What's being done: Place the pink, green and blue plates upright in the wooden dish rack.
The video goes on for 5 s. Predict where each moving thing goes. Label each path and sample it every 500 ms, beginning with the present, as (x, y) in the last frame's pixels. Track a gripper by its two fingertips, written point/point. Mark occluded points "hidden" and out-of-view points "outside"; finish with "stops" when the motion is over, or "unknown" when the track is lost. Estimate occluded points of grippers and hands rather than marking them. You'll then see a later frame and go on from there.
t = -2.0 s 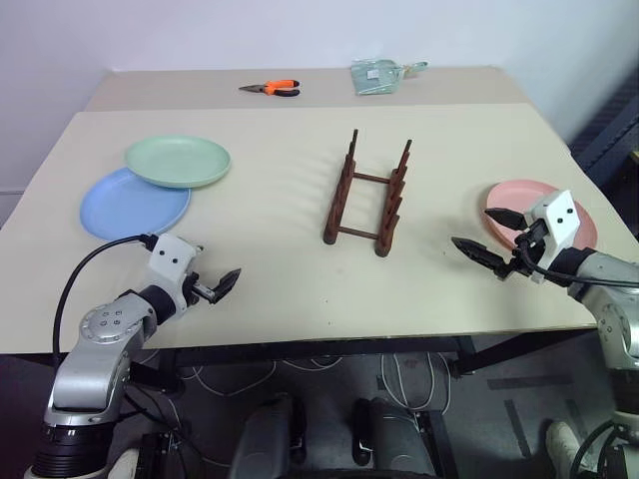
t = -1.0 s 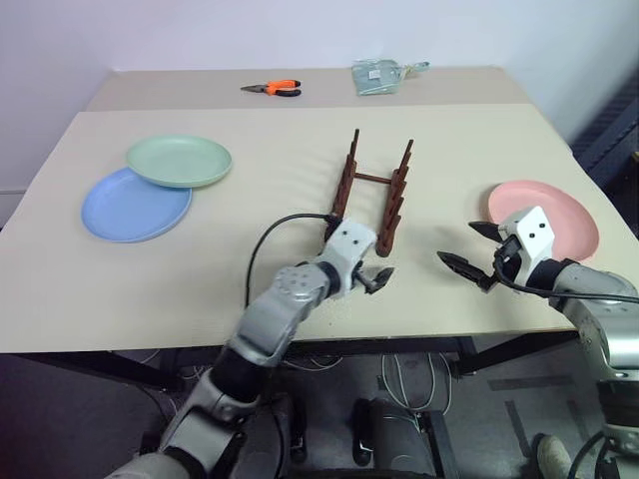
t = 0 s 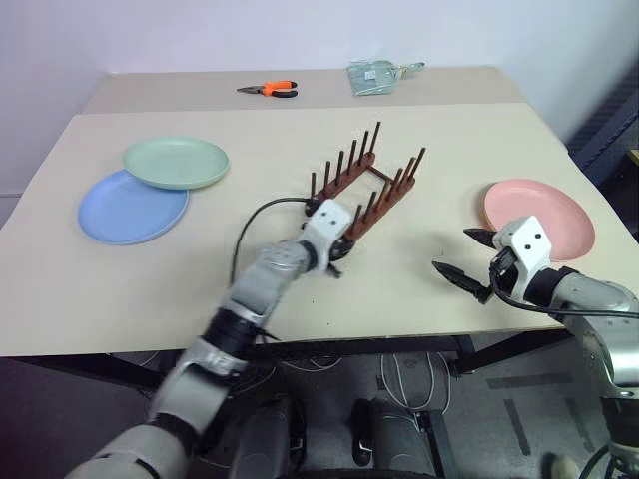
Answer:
wooden dish rack: (363, 191) (364, 222) (361, 213) (361, 201) (361, 191) stops
pink plate: (541, 221) (541, 221) (541, 221) (541, 221) (541, 221) (542, 221) (535, 190) (486, 100) (434, 105) (427, 135) (417, 151)
left gripper: (349, 245)/(335, 237) (321, 275)/(316, 253) (317, 262)/(309, 240) (318, 245)/(310, 233) (318, 230)/(310, 225) (333, 262)/(329, 254) (334, 263)/(330, 255) (320, 264)/(316, 256) (315, 265)/(310, 257) (316, 264)/(312, 256) (240, 156)/(192, 152)
right gripper: (431, 261)/(463, 231) (425, 261)/(455, 230) (419, 252)/(441, 230) (411, 240)/(425, 227) (406, 230)/(416, 223) (485, 235)/(507, 221) (491, 204)/(501, 197) (470, 100)/(481, 96) (444, 74)/(450, 70) (438, 84)/(444, 80) (467, 35)/(518, 18)

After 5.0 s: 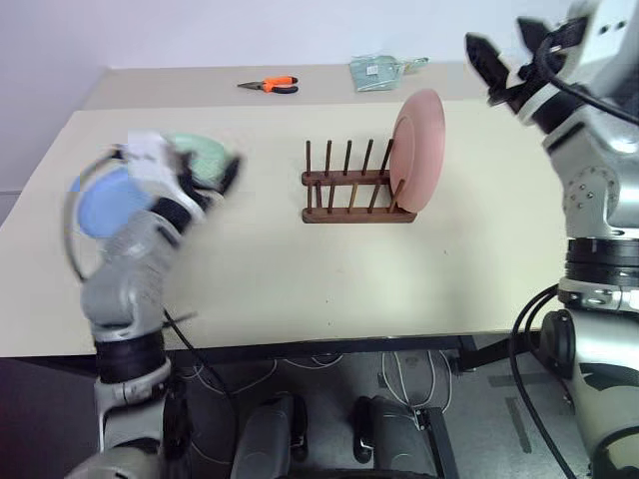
pink plate: (417, 151) (418, 151) (420, 151) (420, 152) (417, 151) (414, 151) (412, 151) (408, 151) (404, 150) (409, 151) (409, 150)
green plate: (178, 162) (180, 157) (191, 150) (210, 136) (248, 109) (286, 83) (314, 84) (322, 68) (362, 72) (366, 109) (361, 136)
blue plate: (134, 203) (134, 201) (134, 199) (132, 201) (128, 203) (125, 204) (123, 203) (121, 205) stops
left gripper: (240, 156)/(192, 152) (157, 177)/(150, 170) (171, 169)/(167, 162) (188, 154)/(185, 147) (211, 132)/(207, 125) (234, 110)/(230, 103) (255, 113)/(250, 106) (133, 60)/(100, 70) (250, 203)/(226, 191) (298, 261)/(281, 239) (267, 225)/(238, 212)
right gripper: (467, 35)/(518, 18) (360, 168)/(389, 110) (327, 240)/(346, 187) (311, 260)/(325, 209) (306, 233)/(320, 179) (301, 206)/(315, 149) (311, 169)/(313, 148) (314, 137)/(316, 129) (357, 81)/(362, 77) (361, 95)/(367, 92) (356, 98)/(373, 80)

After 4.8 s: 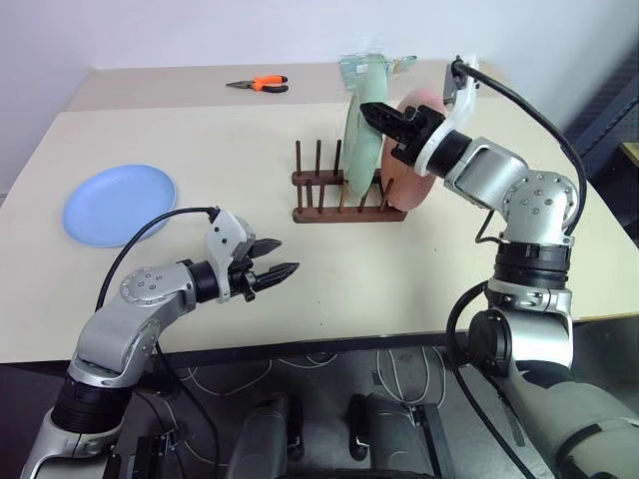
green plate: (364, 127) (356, 151) (372, 150) (369, 150) (357, 150) (359, 150) stops
blue plate: (119, 206) (116, 207) (131, 200) (145, 186) (256, 78) (254, 81) (262, 36) (287, 62) (307, 107) (312, 134) (315, 150)
left gripper: (300, 264)/(283, 242) (218, 165)/(172, 167) (119, 215)/(110, 207) (124, 215)/(116, 208) (200, 92)/(195, 83) (201, 105)/(195, 97) (142, 123)/(107, 123) (201, 202)/(168, 194) (260, 253)/(236, 238) (263, 255)/(238, 241) (258, 261)/(234, 244)
right gripper: (359, 107)/(365, 103) (351, 84)/(383, 46) (290, 218)/(308, 156) (295, 226)/(313, 168) (276, 202)/(284, 142) (271, 163)/(268, 149) (260, 104)/(274, 90) (279, 85)/(291, 78) (300, 100)/(306, 97) (327, 128)/(341, 107) (394, 183)/(416, 151)

